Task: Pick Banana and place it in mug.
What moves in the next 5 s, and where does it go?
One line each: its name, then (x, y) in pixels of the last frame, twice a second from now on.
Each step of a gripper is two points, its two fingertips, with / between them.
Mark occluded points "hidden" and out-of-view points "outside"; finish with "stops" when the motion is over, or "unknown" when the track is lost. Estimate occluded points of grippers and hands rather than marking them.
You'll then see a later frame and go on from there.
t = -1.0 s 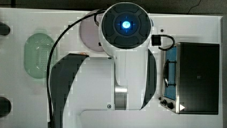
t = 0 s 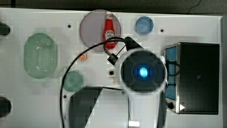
peeled toy banana: (114, 75) hidden (114, 75) (114, 75) (114, 75) (115, 76) (117, 76) hidden (87, 76) (79, 77) (75, 76)
gripper: (134, 78)/(117, 64) (129, 86)/(113, 81) (128, 77)/(112, 78) (126, 78)/(112, 81) (125, 79)/(115, 81) (123, 76)/(117, 78) (128, 78)/(120, 80) (123, 76)/(113, 78) (92, 80)/(83, 81) (76, 84)/(68, 84) (72, 78)/(64, 78)

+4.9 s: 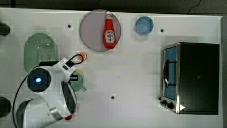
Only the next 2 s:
peeled toy banana: (73, 74) (80, 83) (73, 80) stops
gripper: (71, 78)/(64, 78) (82, 88)/(72, 88) (79, 80)/(63, 79) (93, 76)/(73, 72) (142, 78)/(119, 64)

